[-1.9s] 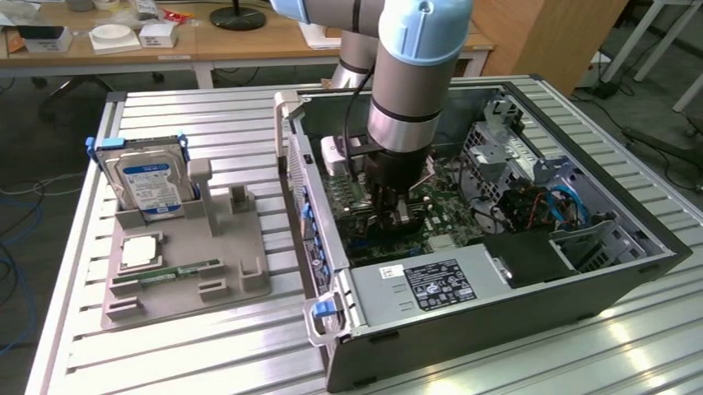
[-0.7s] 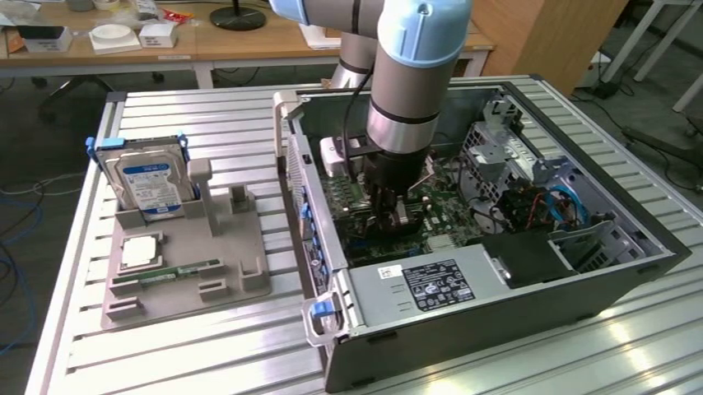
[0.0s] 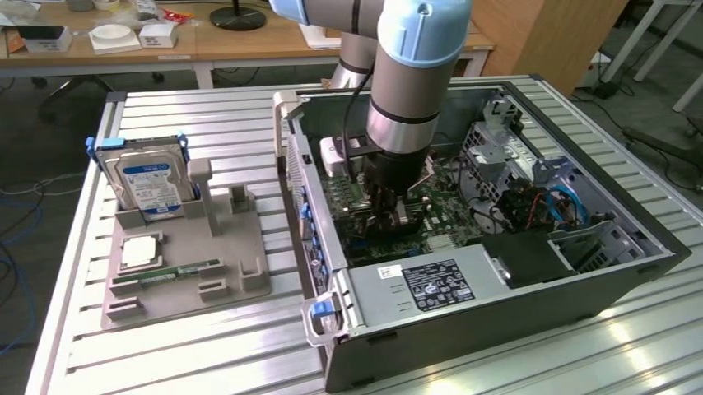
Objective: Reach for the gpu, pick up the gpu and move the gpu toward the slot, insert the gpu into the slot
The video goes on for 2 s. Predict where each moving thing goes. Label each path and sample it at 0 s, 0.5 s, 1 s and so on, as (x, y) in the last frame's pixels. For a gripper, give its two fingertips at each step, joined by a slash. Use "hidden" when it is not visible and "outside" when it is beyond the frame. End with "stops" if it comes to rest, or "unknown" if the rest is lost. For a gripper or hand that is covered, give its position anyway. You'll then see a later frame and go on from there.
gripper: (375, 224)/(378, 233) (375, 221)/(379, 233) (376, 215)/(381, 227) (378, 209)/(382, 221) (379, 202)/(384, 214)

